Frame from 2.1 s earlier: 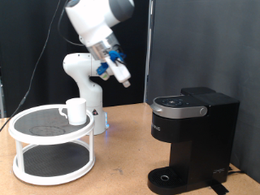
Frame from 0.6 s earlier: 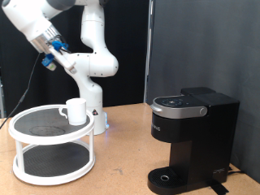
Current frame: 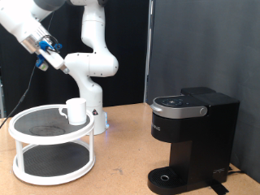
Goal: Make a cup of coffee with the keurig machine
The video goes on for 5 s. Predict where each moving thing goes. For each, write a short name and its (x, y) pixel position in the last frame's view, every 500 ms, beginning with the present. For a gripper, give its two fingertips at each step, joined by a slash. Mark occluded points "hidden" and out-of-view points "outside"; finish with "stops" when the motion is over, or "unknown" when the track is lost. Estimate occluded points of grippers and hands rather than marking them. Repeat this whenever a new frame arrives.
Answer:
white mug: (75, 111) (75, 111) (75, 111) (75, 111) (75, 111) (75, 111) (75, 111) (75, 108) (76, 96) (86, 96) (100, 101)
gripper: (67, 72)/(67, 72) (61, 74)/(61, 74) (59, 85)/(59, 85) (59, 97)/(61, 100) (60, 104)/(63, 109) (62, 106)/(65, 111) (63, 109)/(64, 111) (64, 110)/(64, 110) (67, 94)/(67, 94) (73, 96)/(73, 96) (95, 105)/(95, 105)

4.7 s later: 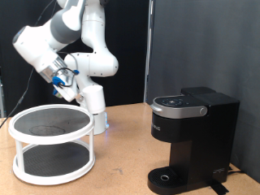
white mug: (93, 100) (106, 102) (118, 105) (123, 117) (127, 131) (129, 144) (136, 151) (146, 154) (152, 155) (157, 157) (160, 160)
gripper: (82, 99)/(82, 99) (103, 105)/(103, 105) (110, 105)/(110, 105) (112, 113)/(112, 113) (115, 127)/(115, 127) (118, 140)/(118, 140) (125, 148)/(125, 148) (135, 151)/(135, 151) (141, 151)/(141, 151) (146, 153)/(146, 153) (148, 157)/(148, 157)

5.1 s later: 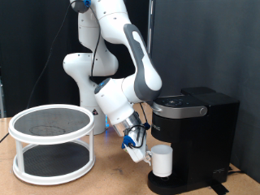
white mug: (160, 161) (161, 162) (161, 162) (161, 161) (163, 162) (169, 168) stops
gripper: (149, 157)/(149, 157) (149, 158)/(149, 158) (149, 158)/(149, 158) (149, 158)/(149, 158) (151, 157)/(151, 157) (151, 154)/(151, 160) (142, 148)/(144, 158) (134, 140)/(137, 151) (130, 126)/(135, 136) (131, 110)/(136, 117) (133, 100)/(139, 107)

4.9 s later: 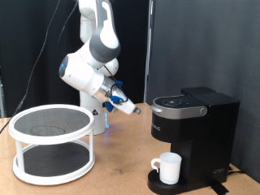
gripper: (132, 104)/(138, 111) (135, 88)/(141, 92) (139, 67)/(146, 69) (143, 60)/(149, 61) (152, 63)/(163, 59) (156, 66)/(169, 62) (162, 65)/(178, 65) (165, 74)/(182, 76) (167, 84)/(186, 83) (169, 87)/(183, 86) (172, 88)/(177, 88)

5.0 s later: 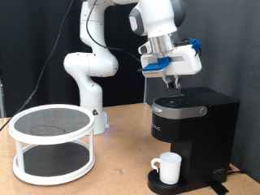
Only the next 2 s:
gripper: (172, 88)/(177, 88) (173, 93)/(173, 93) (172, 100)/(172, 100) (172, 102)/(172, 102) (175, 100)/(175, 100)

